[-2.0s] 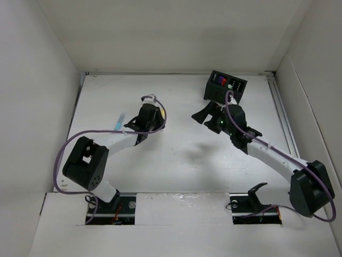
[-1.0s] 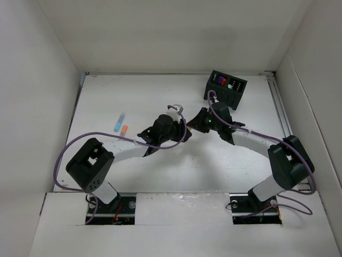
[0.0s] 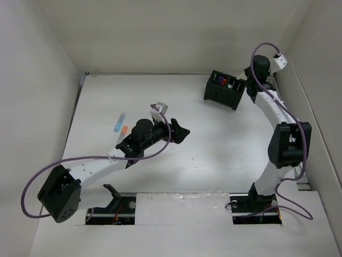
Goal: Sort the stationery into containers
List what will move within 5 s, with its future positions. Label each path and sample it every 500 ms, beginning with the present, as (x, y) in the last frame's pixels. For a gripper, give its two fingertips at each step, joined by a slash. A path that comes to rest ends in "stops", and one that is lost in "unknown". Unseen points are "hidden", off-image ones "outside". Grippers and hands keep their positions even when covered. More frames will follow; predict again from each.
yellow highlighter: (242, 76) hidden (233, 85) stops
blue highlighter: (119, 122) (119, 122) (119, 122) hidden hidden hidden hidden hidden hidden hidden (159, 114)
left gripper: (190, 131)/(174, 118) (188, 132)/(173, 119) (183, 129)/(170, 117) (158, 123)/(147, 107) (138, 119)/(126, 107) (129, 120)/(114, 118) (129, 121)/(112, 131) (129, 121)/(113, 131) (128, 123)/(117, 129) (125, 122)/(119, 123) (159, 124)/(156, 121)
right gripper: (245, 71)/(247, 77) (234, 81)/(237, 85) (226, 90)/(232, 95) (207, 105)/(212, 112) (196, 113)/(200, 120) (192, 115)/(197, 122) (189, 118)/(194, 125) (190, 117)/(194, 125) (189, 117)/(194, 125) (184, 120)/(195, 127) (174, 121)/(188, 126)

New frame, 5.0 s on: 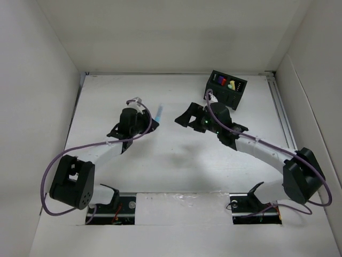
blue highlighter: (159, 114) (173, 120) (176, 122) (213, 94) hidden hidden hidden (237, 85) stops
orange-capped highlighter: hidden hidden hidden hidden hidden hidden hidden hidden (122, 137) (129, 135) (141, 138)
left gripper: (159, 124)/(155, 120) (171, 130)/(165, 124) (175, 133)/(165, 122) (176, 133)/(162, 120) (176, 132)/(159, 119) (174, 130)/(157, 117) (162, 128)/(149, 117) (143, 135)/(130, 130) (132, 138)/(121, 134) (134, 135)/(124, 136) (145, 133)/(137, 135)
right gripper: (175, 121)/(189, 126) (171, 119)/(183, 124) (175, 116)/(182, 121) (216, 88)/(219, 93) (235, 78)/(237, 82) (233, 80)/(238, 83) (228, 84)/(237, 87) (219, 103)/(223, 111) (214, 110)/(218, 120) (213, 110)/(219, 121) (204, 112)/(213, 123)

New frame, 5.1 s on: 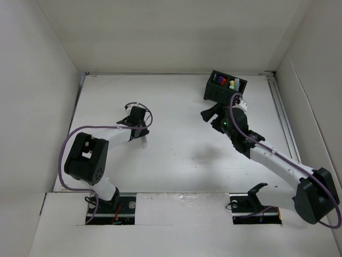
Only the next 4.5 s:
orange-capped highlighter: (144, 139) (170, 137) (181, 137) (182, 137) (193, 124) (233, 87) hidden hidden hidden (238, 89)
left gripper: (148, 132)/(141, 135) (175, 135)/(170, 132) (185, 136)/(181, 132) (186, 135)/(182, 131) (189, 134)/(177, 119) (187, 134)/(170, 120) (184, 133)/(165, 121) (181, 132)/(161, 120) (174, 131)/(151, 123) (164, 129)/(141, 125)
right gripper: (201, 113)/(211, 124) (189, 118)/(201, 125) (182, 122)/(192, 128) (183, 127)/(187, 131) (194, 116)/(198, 121) (236, 81)/(239, 86) (243, 75)/(246, 80) (233, 82)/(237, 85) (226, 73)/(230, 88) (206, 122)/(215, 134)

